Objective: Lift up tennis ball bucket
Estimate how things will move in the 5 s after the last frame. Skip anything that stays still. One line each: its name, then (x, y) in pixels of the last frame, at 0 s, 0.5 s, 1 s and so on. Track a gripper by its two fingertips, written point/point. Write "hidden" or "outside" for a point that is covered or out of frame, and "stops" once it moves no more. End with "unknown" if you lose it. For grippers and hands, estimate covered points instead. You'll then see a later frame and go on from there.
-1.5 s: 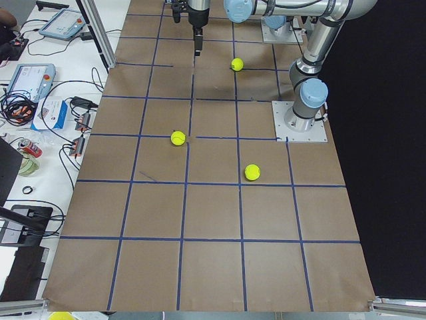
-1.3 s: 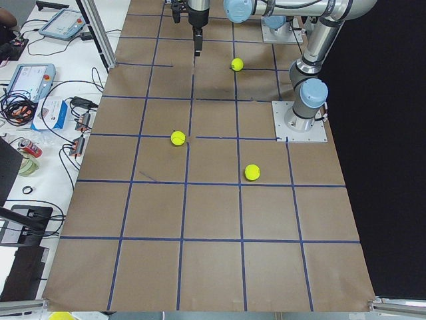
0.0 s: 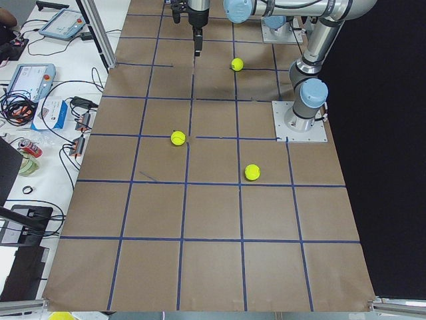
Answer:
clear tennis ball can: hidden hidden hidden hidden (177, 43) (187, 58) (188, 64) (189, 69) stops
robot's left gripper: (197, 56)/(196, 43) (197, 56)/(195, 43) (195, 56)/(194, 42) (196, 56)/(194, 42) (196, 56)/(195, 42) (196, 56)/(195, 42) (197, 56)/(195, 42) (196, 57)/(195, 43) (196, 61)/(195, 47) (186, 80)/(186, 66) (181, 82)/(182, 66)
robot's right gripper: (178, 2)/outside (180, 1)/outside (178, 2)/outside (176, 20)/(170, 17) (183, 45)/(175, 43) (194, 57)/(184, 56) (198, 60)/(185, 59) (199, 61)/(184, 60) (198, 54)/(183, 53) (195, 31)/(179, 28) (198, 6)/(183, 2)

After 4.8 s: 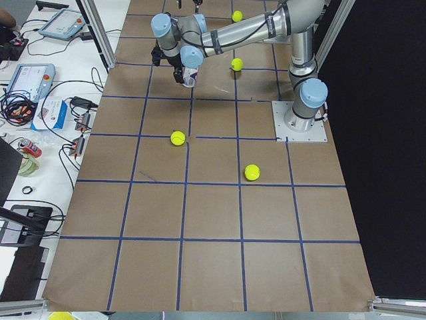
clear tennis ball can: (191, 70) (191, 70) (191, 70) (191, 70) (191, 68) (191, 66) (182, 60) (172, 53) (164, 49) (163, 56) (164, 62)
robot's left gripper: (183, 83)/(184, 68) (182, 84)/(183, 67) (186, 84)/(185, 66) (190, 83)/(188, 66) (190, 80)/(190, 64) (189, 71)/(189, 63) (186, 45)/(186, 44) (173, 34)/(173, 33) (163, 39)/(163, 38) (162, 46)/(163, 45) (165, 52)/(165, 51)
robot's right gripper: (195, 14)/(180, 10) outside outside outside outside stops

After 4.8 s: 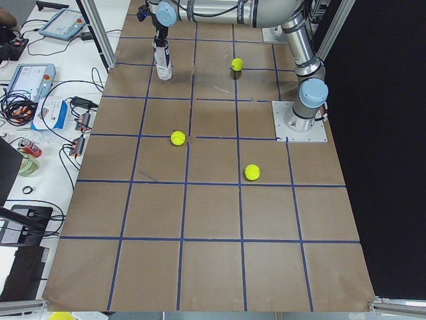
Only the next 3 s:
robot's left gripper: (164, 49)/(164, 49) (166, 53)/(166, 52) (163, 47)/(168, 39) (172, 37)/(176, 25) (193, 51)/(194, 38) (198, 53)/(198, 40) (198, 53)/(198, 40)

